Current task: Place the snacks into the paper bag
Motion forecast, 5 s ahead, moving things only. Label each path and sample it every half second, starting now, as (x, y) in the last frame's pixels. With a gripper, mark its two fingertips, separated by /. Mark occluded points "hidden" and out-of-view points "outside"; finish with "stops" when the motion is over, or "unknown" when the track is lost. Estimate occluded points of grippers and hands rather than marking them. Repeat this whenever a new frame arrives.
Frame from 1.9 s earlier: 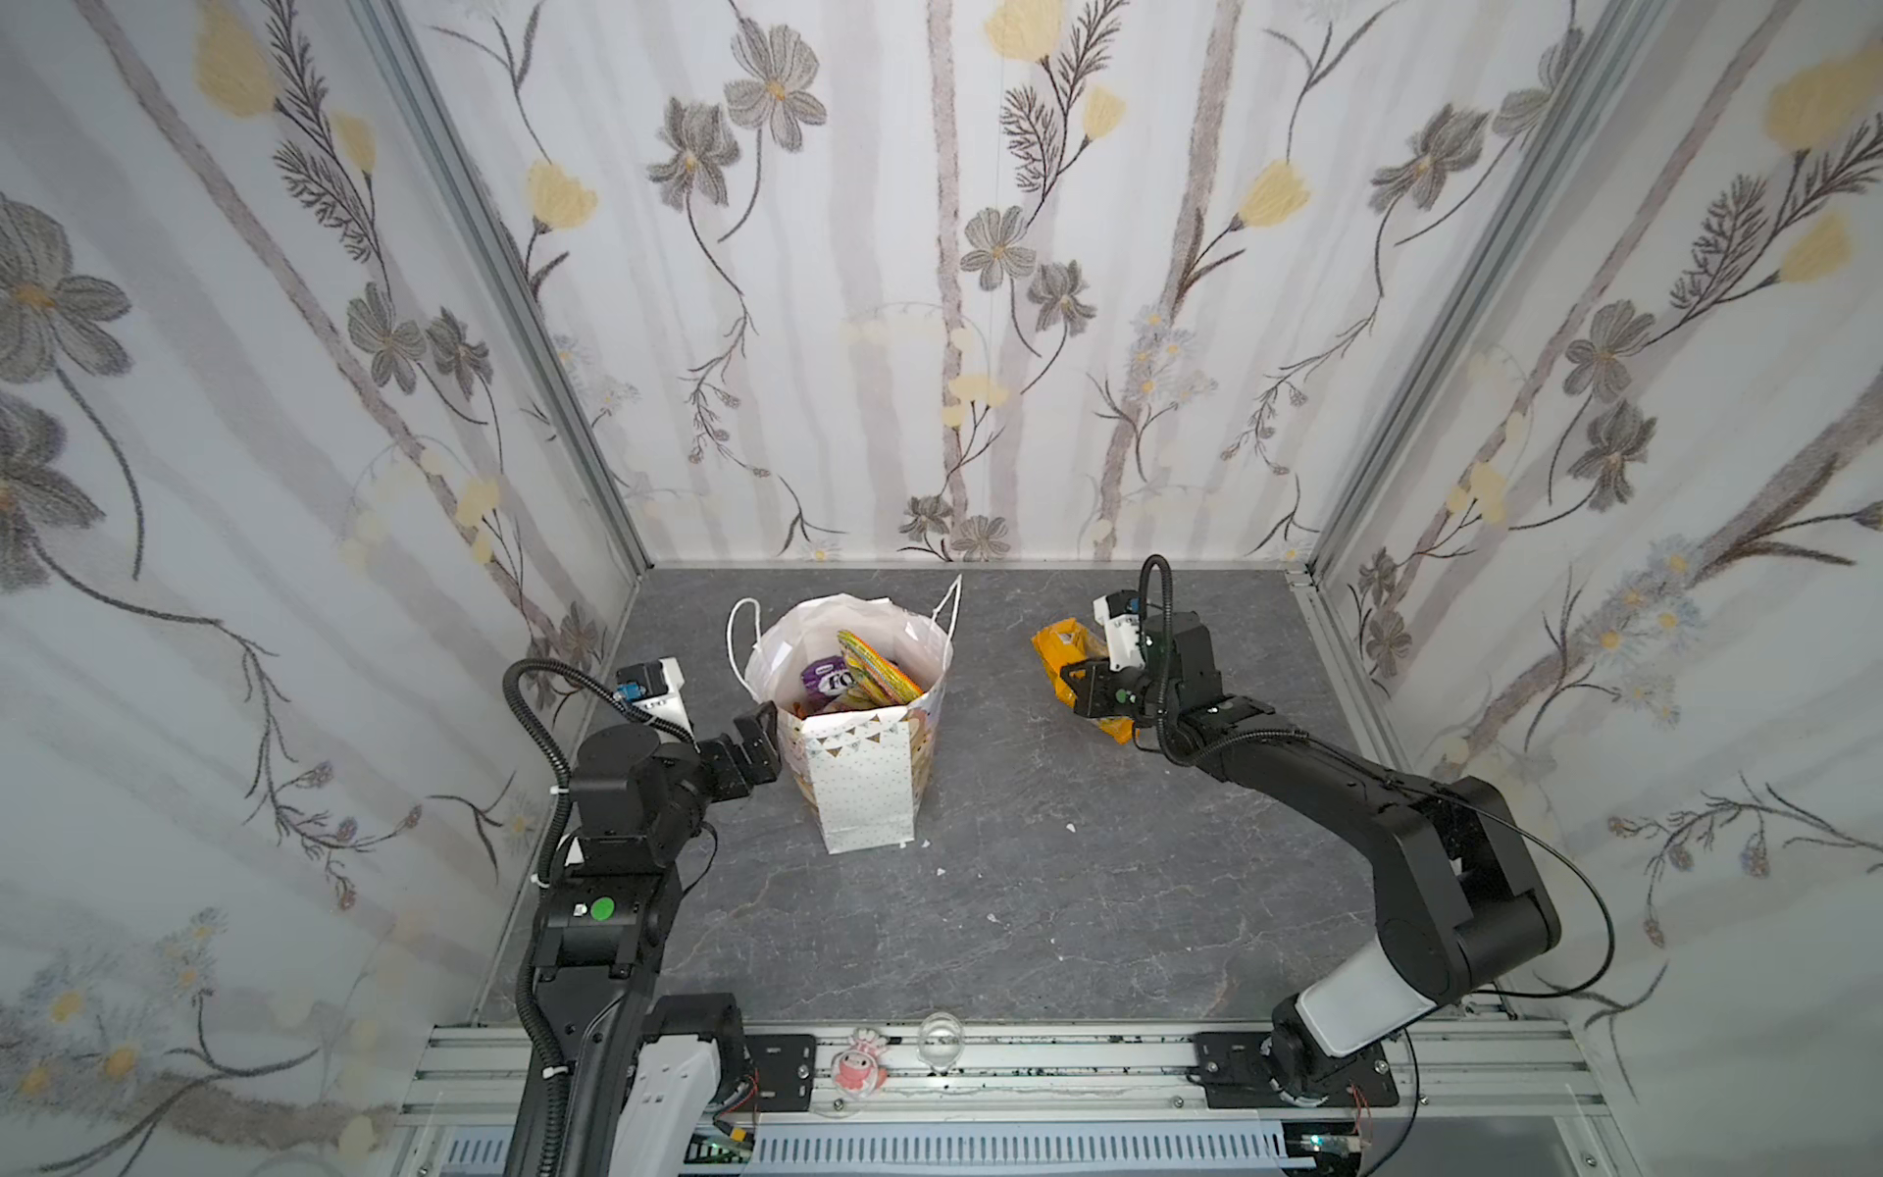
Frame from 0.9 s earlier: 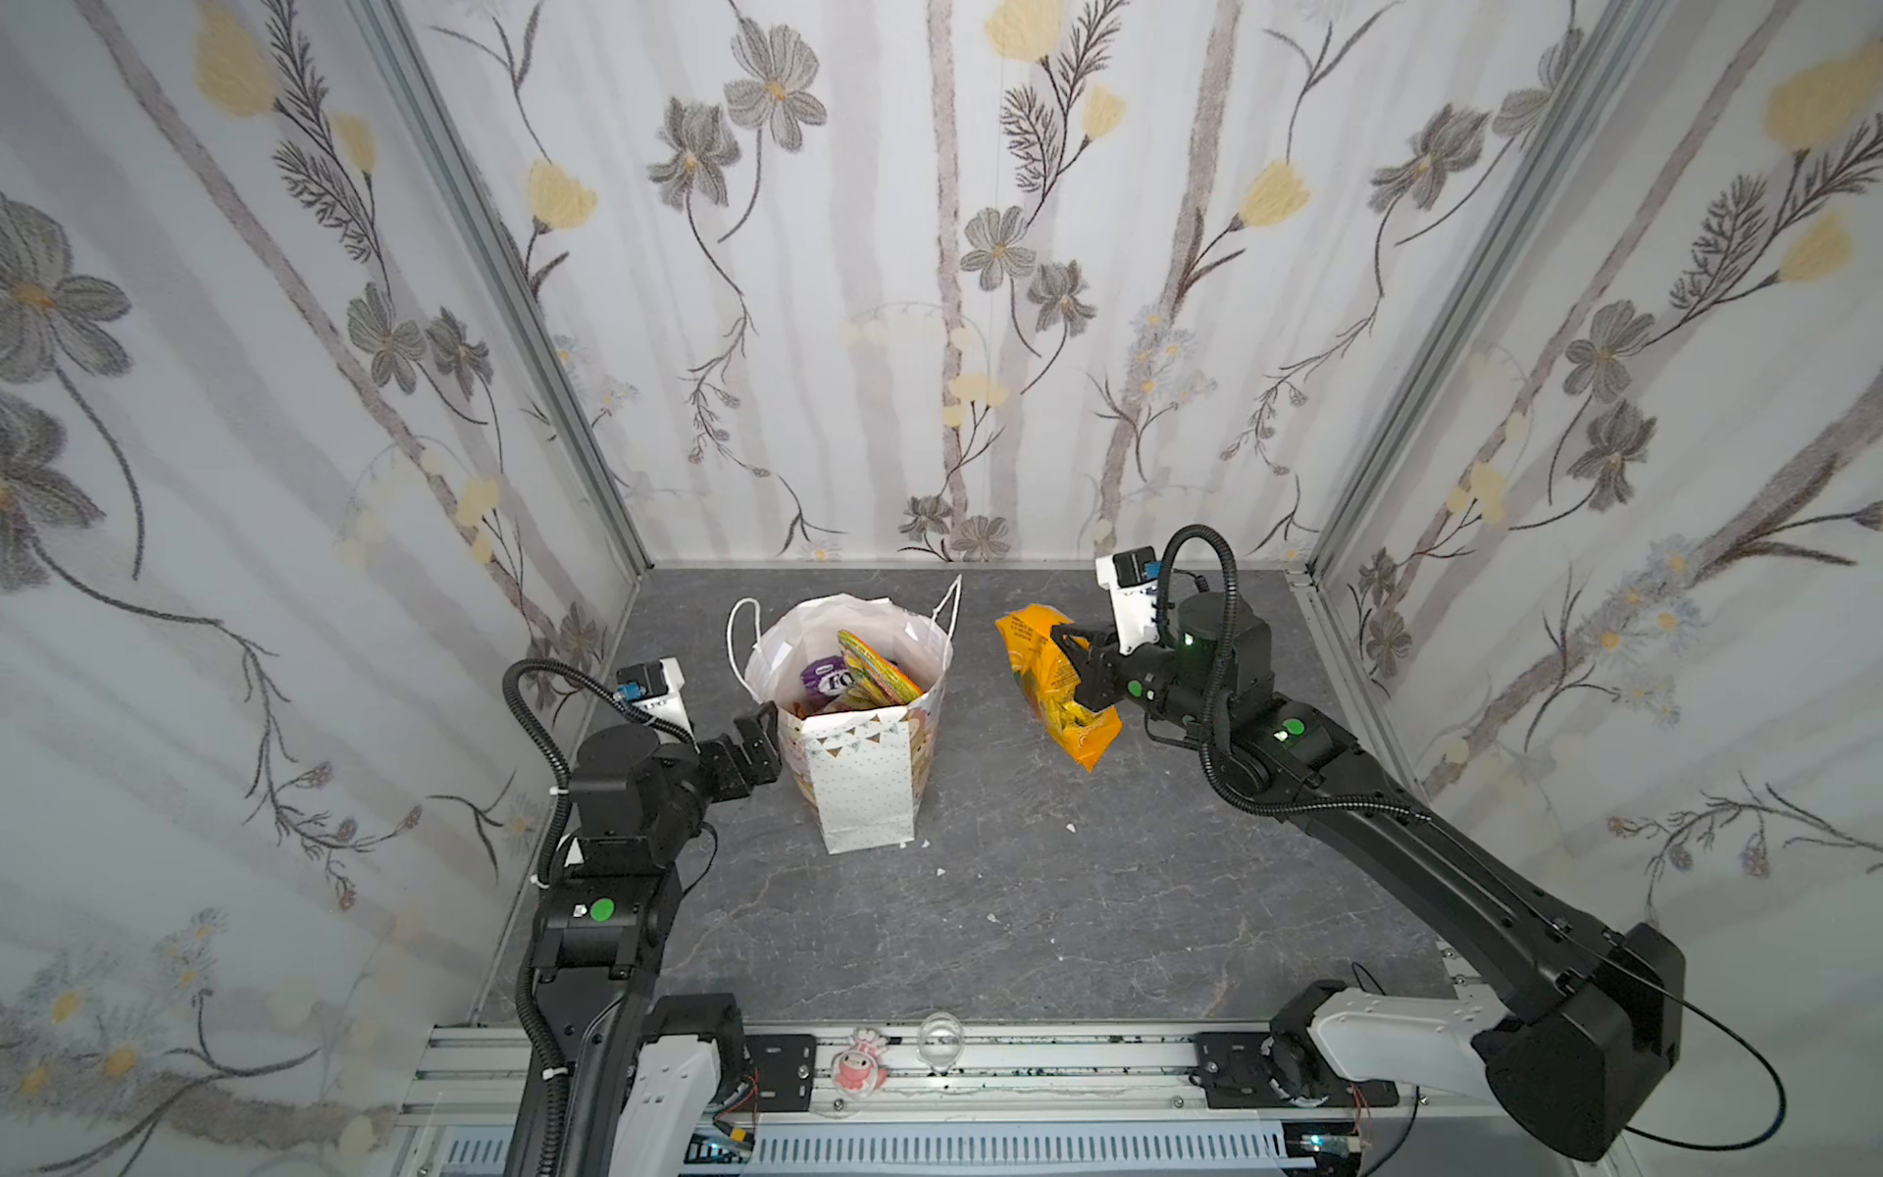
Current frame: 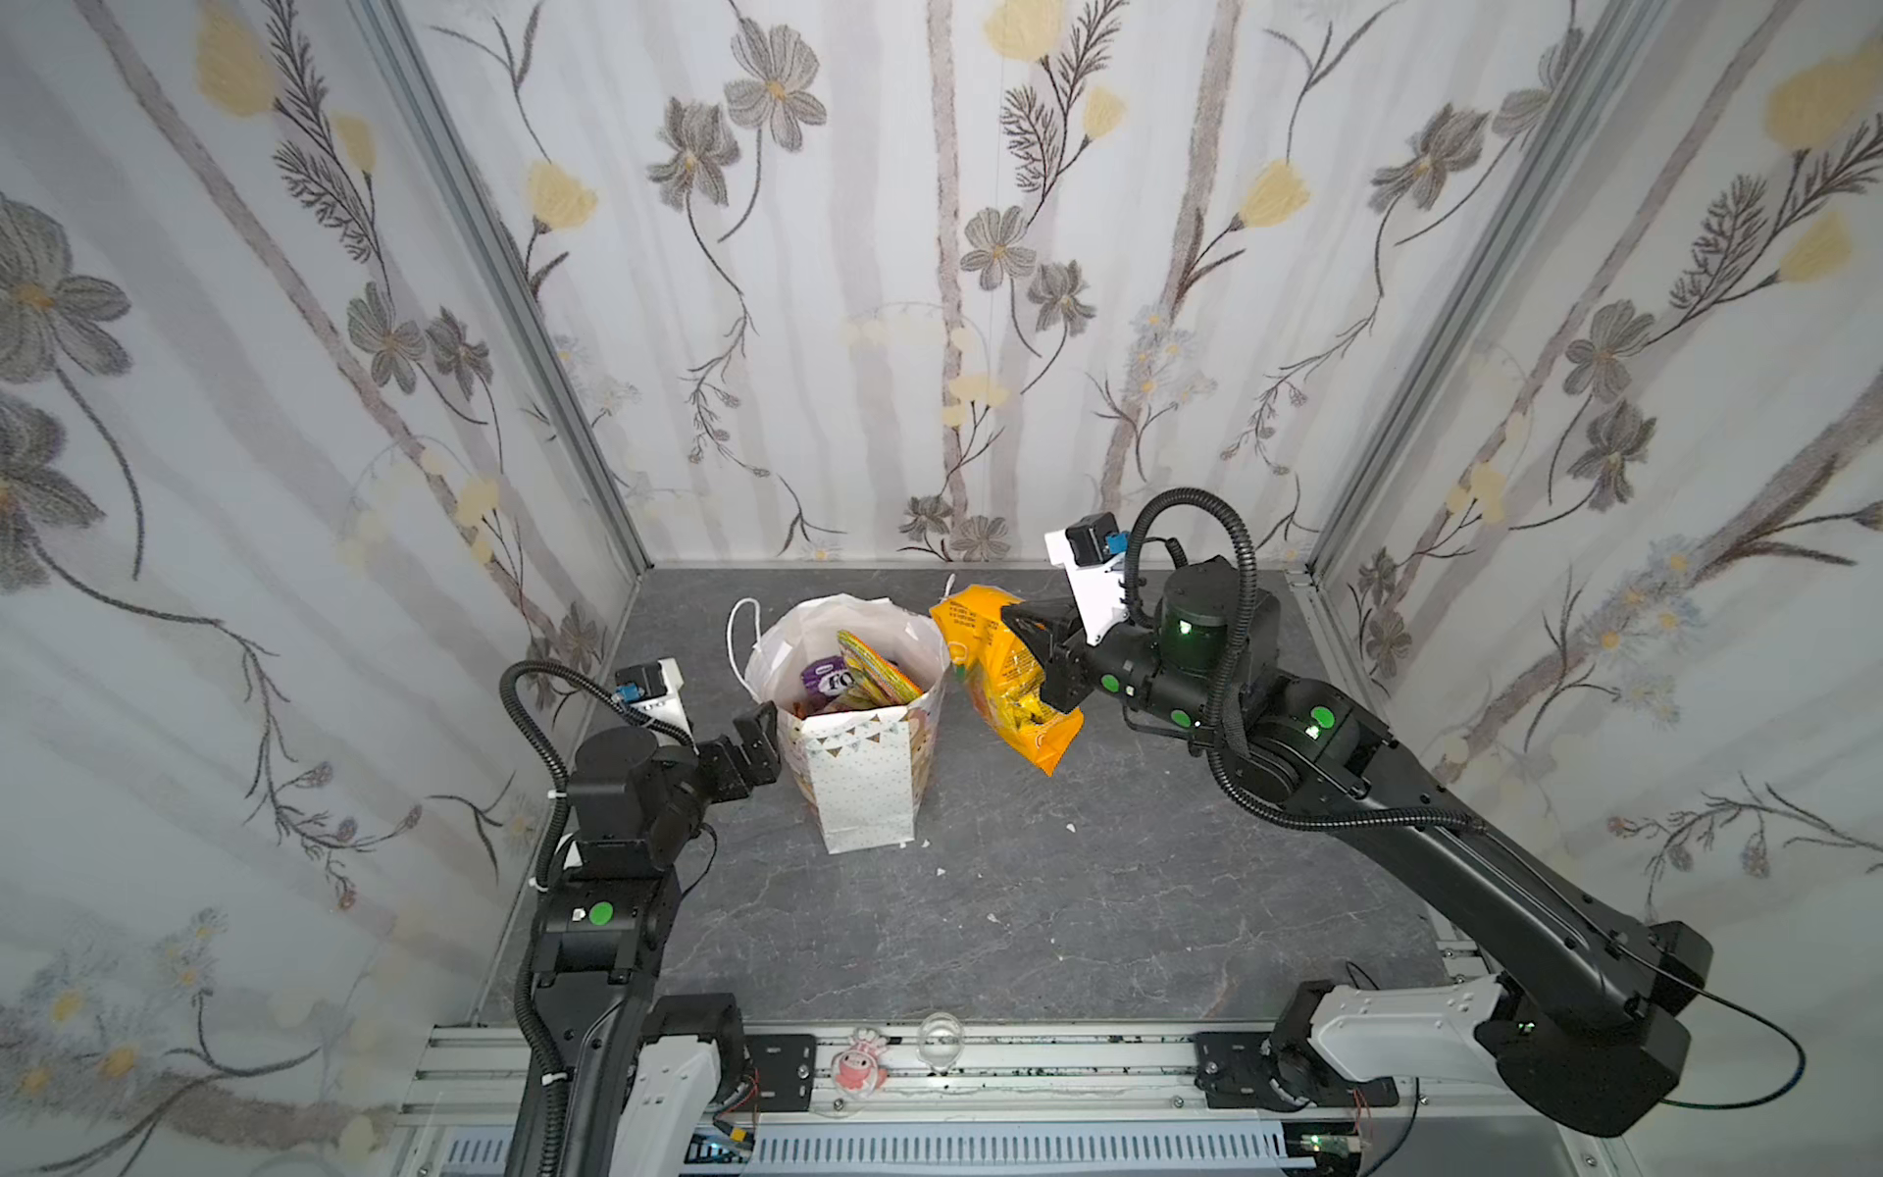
orange snack pouch: (1006, 674) (974, 662) (924, 639) (865, 630) (836, 621) (808, 634) (823, 660) stops
robot's right gripper: (1000, 614)/(1001, 614) (966, 595)/(966, 595) (914, 571)/(914, 571) (829, 552)/(830, 552) (820, 554)/(820, 553) (786, 575)/(787, 575) (829, 609)/(829, 609) (838, 640)/(839, 639) (829, 620)/(862, 598) (838, 629)/(876, 599) (817, 647)/(847, 615)

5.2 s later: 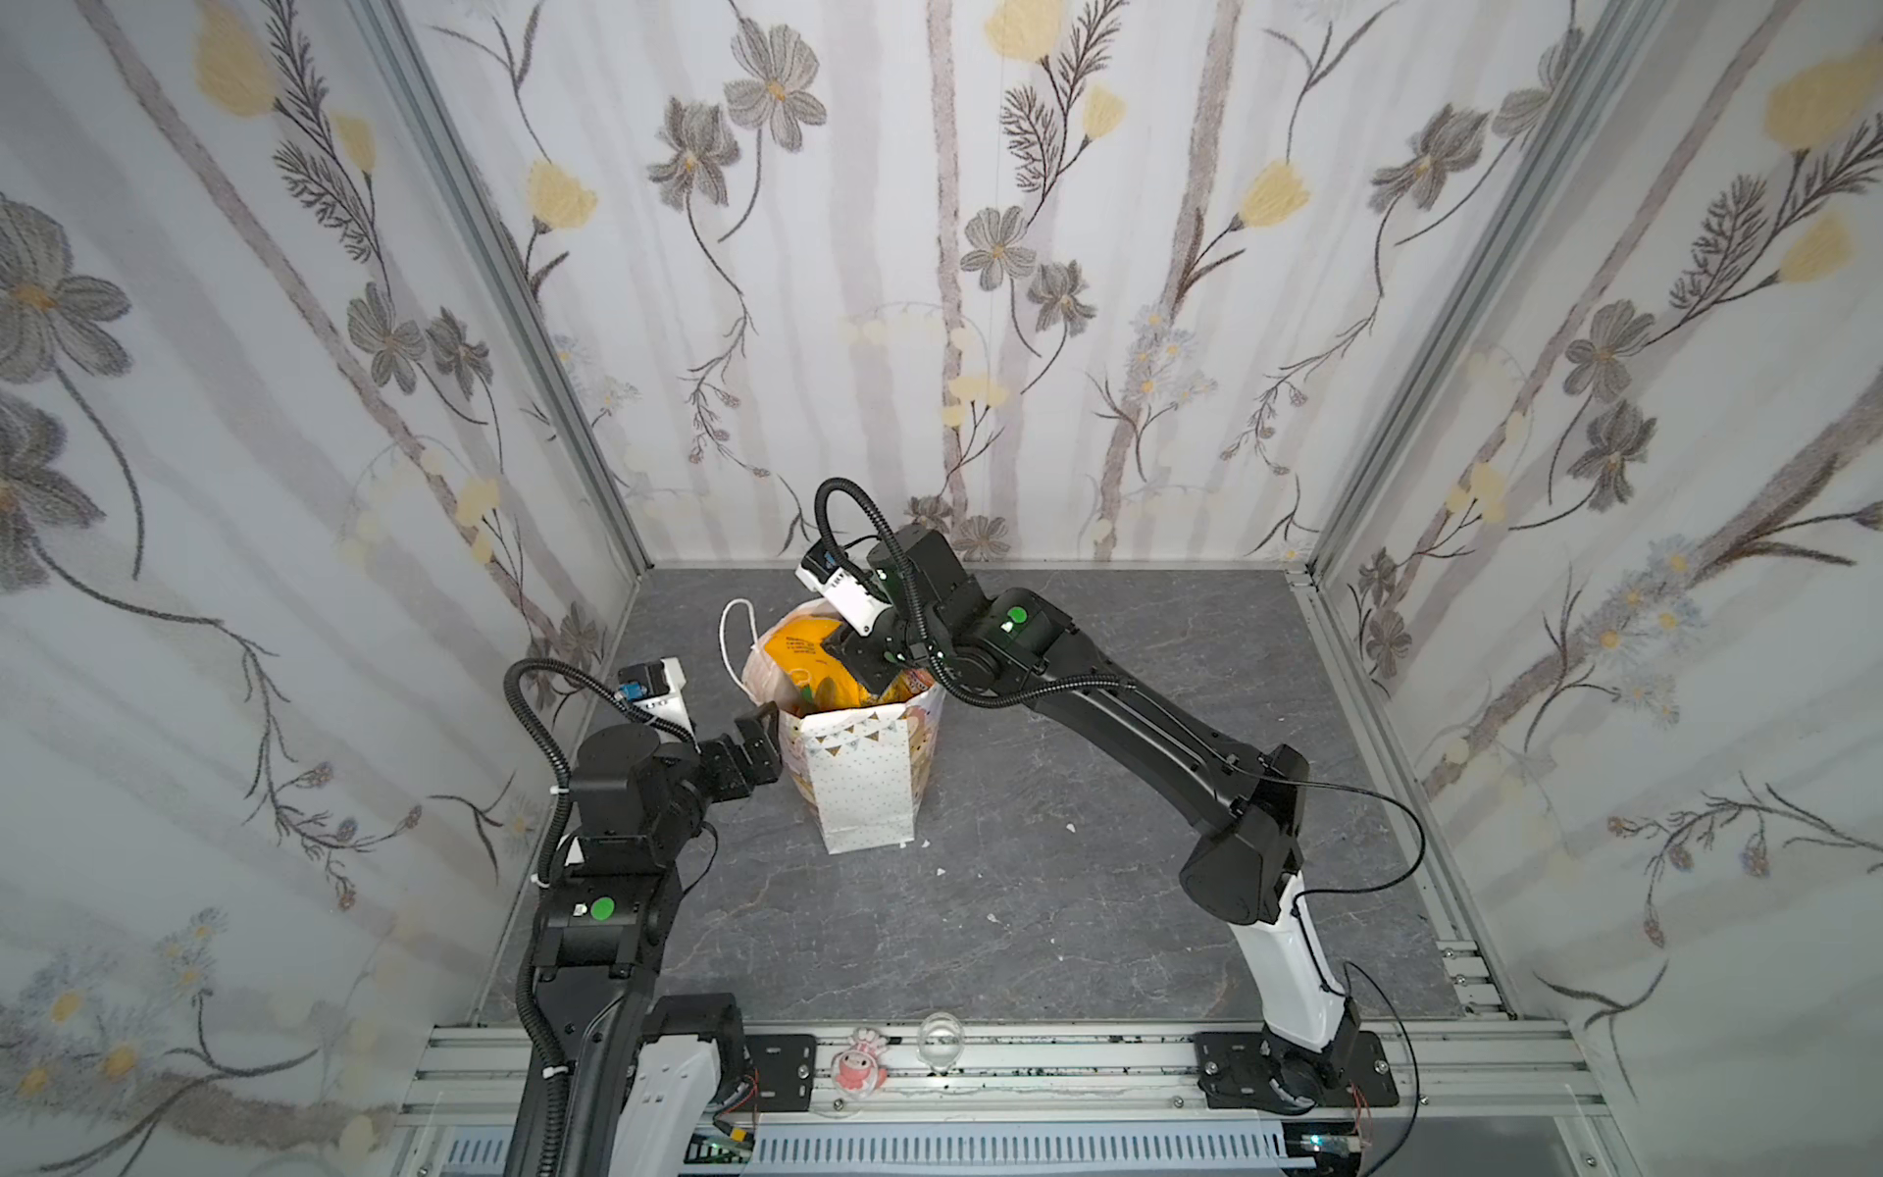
orange snack pouch: (835, 668) (838, 668) (841, 673) (846, 671) (855, 668) (866, 668) (872, 667) (874, 665) (877, 664) (882, 662) (930, 665)
white patterned paper bag: (853, 721) (850, 721) (850, 721) (850, 721) (850, 721) (850, 721) (849, 720) (848, 718) (851, 718) (855, 718) (915, 721)
robot's left gripper: (692, 724)/(772, 708) (692, 724)/(772, 708) (690, 724)/(771, 707) (689, 724)/(769, 707) (661, 722)/(747, 701) (660, 702)/(746, 680) (657, 699)/(744, 676) (594, 651)/(693, 619) (639, 647)/(729, 621) (651, 653)/(740, 632) (653, 658)/(743, 638)
robot's right gripper: (825, 645)/(840, 628) (843, 638)/(843, 637) (852, 657)/(853, 657) (858, 650)/(866, 643) (867, 658)/(889, 636) (871, 630)/(895, 609) (854, 636)/(864, 626) (882, 613)/(917, 587) (940, 644)/(984, 621) (941, 621)/(942, 621) (1010, 619)/(1010, 619)

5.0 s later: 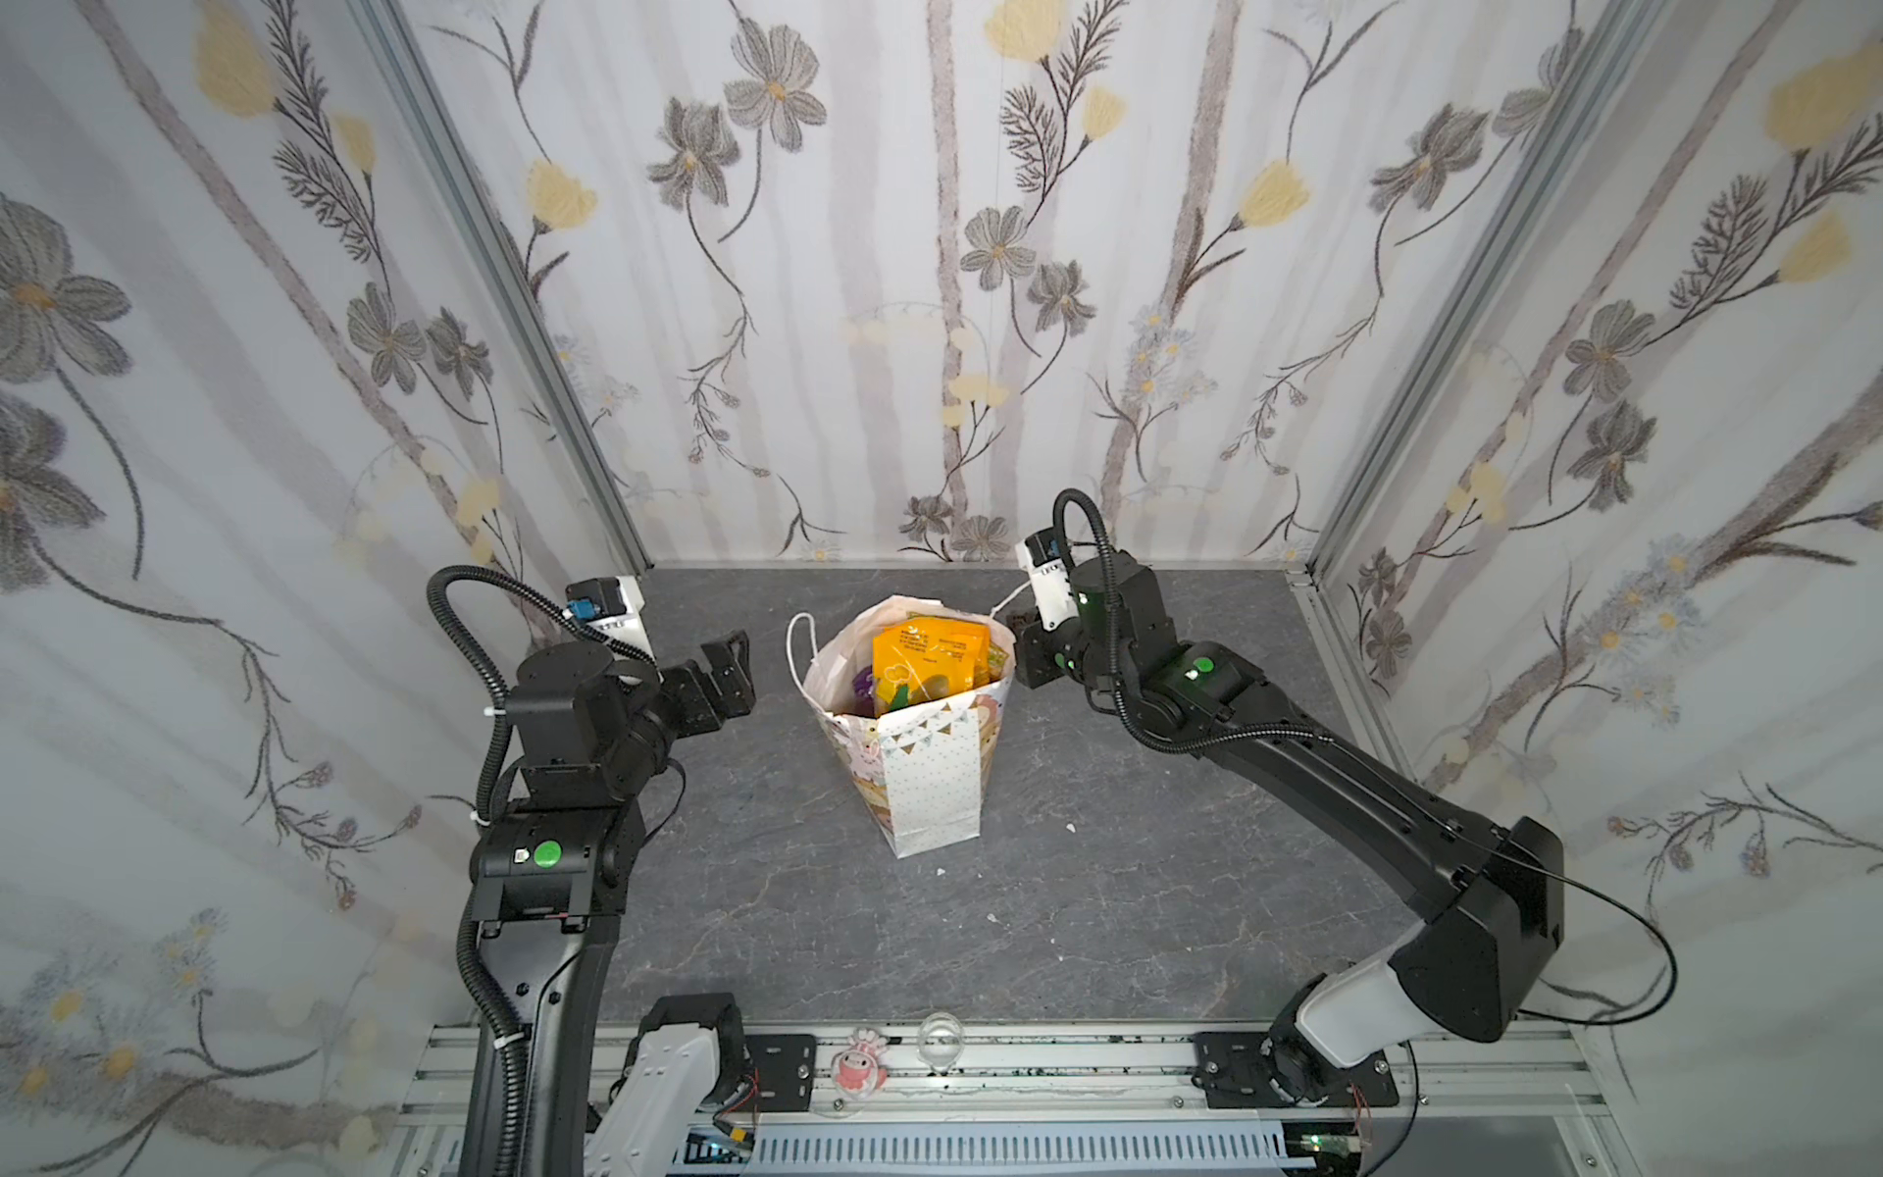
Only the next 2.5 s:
orange snack pouch: (930, 665) (991, 671) stops
white patterned paper bag: (915, 721) (966, 721) stops
robot's left gripper: (653, 658)/(743, 638) (677, 666)/(759, 645) (689, 667)/(766, 644) (688, 671)/(765, 647) (651, 753)/(724, 715) (671, 753)/(744, 727)
robot's right gripper: (1010, 619)/(1010, 619) (1084, 654)/(1084, 654) (1078, 628)/(1079, 628) (1070, 639)/(1126, 620) (1200, 720)/(1282, 731) (1260, 759)/(1337, 785)

